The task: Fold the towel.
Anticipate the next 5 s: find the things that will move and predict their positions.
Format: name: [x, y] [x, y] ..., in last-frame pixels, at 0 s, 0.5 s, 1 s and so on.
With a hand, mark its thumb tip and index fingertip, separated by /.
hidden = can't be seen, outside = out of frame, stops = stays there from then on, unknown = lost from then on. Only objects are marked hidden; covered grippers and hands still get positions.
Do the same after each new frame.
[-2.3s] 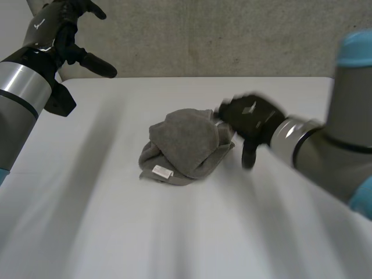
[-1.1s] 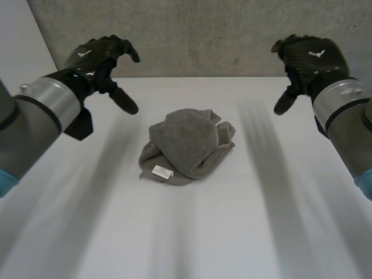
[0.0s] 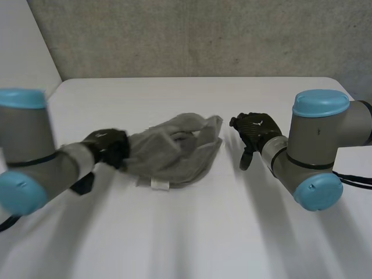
gray towel: [174, 151] [143, 165] [142, 166] [140, 164] [153, 96] [169, 89] [169, 128] stops
left hand: [121, 166]/[127, 156] [94, 227]/[101, 192] [120, 192]/[130, 167] [131, 158]/[142, 142] [125, 139]/[135, 129] [110, 166]/[117, 152] [107, 173]/[116, 153] [107, 177]/[115, 153] [108, 177]/[115, 153] [109, 180]/[116, 155] [109, 181]/[117, 156]
right hand: [244, 168]/[231, 124] [232, 178]/[213, 133] [208, 170]/[186, 136] [187, 156]/[164, 130] [176, 141]/[155, 119] [235, 171]/[212, 149] [239, 170]/[218, 137] [238, 153]/[223, 120] [238, 146]/[225, 119] [240, 152]/[228, 129] [241, 155]/[231, 135]

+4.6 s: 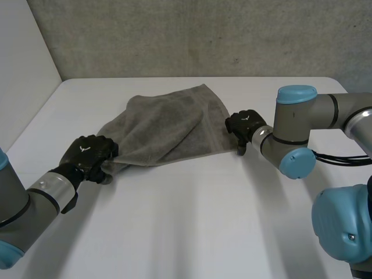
gray towel: [169, 128] [169, 128] [169, 128] [169, 128] [169, 128] [168, 128] [168, 128] [167, 129] [167, 129] [166, 130] [182, 137]
left hand: [109, 180]/[116, 155] [109, 181]/[117, 156] [110, 182]/[117, 157] [110, 182]/[117, 157] [110, 182]/[117, 157] [110, 183]/[117, 157] [110, 183]/[118, 157] [111, 184]/[119, 158] [111, 184]/[119, 159] [112, 185]/[120, 160] [118, 187]/[127, 156]
right hand: [241, 153]/[229, 131] [241, 155]/[231, 136] [242, 155]/[234, 139] [244, 151]/[235, 138] [243, 149]/[236, 135] [244, 145]/[238, 137] [241, 149]/[232, 133] [241, 145]/[234, 130] [241, 144]/[235, 132] [239, 143]/[233, 133] [288, 164]/[278, 155]

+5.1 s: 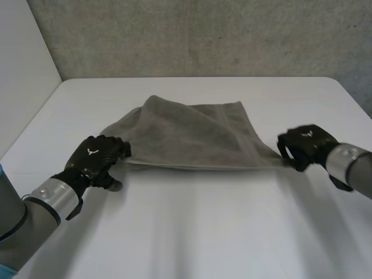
gray towel: [185, 138] [200, 158] [202, 161] [202, 161] [202, 161] [202, 160] [200, 157] [201, 150] [213, 153] [212, 156] [212, 156]
left hand: [119, 187]/[128, 155] [133, 209]/[148, 166] [130, 207]/[144, 164] [130, 208]/[143, 166] [130, 209]/[144, 167] [130, 209]/[144, 167] [130, 209]/[144, 167] [128, 205]/[141, 163] [119, 193]/[130, 154] [108, 193]/[117, 156] [109, 192]/[117, 154]
right hand: [298, 169]/[287, 159] [323, 196]/[314, 187] [302, 203]/[281, 176] [312, 220]/[285, 188] [312, 221]/[286, 187] [309, 213]/[287, 183] [307, 197]/[292, 178] [319, 185]/[306, 165] [337, 184]/[325, 165] [334, 189]/[321, 169] [333, 193]/[320, 172]

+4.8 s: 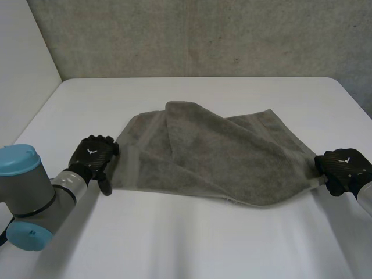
left hand: [108, 193]/[116, 154] [109, 190]/[118, 154] [107, 183]/[115, 162] [108, 183]/[118, 159] [109, 179]/[117, 161] [110, 177]/[118, 161] [112, 178]/[121, 158] [114, 178]/[123, 155] [113, 172]/[122, 153] [111, 167]/[120, 153] [116, 177]/[124, 153]
right hand: [333, 192]/[320, 172] [333, 193]/[320, 173] [333, 193]/[319, 174] [333, 194]/[319, 174] [334, 196]/[318, 175] [334, 197]/[318, 175] [334, 198]/[318, 176] [334, 198]/[317, 176] [333, 199]/[317, 176] stops

